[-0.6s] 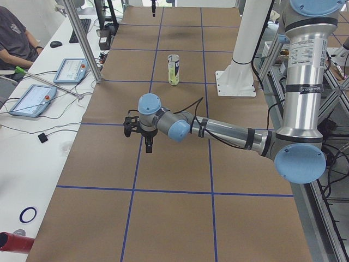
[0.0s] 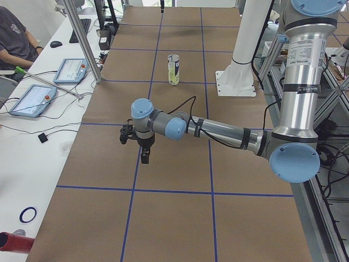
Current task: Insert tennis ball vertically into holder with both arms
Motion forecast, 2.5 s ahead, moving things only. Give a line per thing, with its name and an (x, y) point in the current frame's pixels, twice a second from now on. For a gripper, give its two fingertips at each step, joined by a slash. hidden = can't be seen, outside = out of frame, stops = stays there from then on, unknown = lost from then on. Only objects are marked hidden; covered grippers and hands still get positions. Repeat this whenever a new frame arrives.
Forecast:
robot's left gripper: (147, 163)/(150, 147) (148, 157)/(151, 141) (146, 155)/(150, 139) (145, 158)/(149, 142) stops

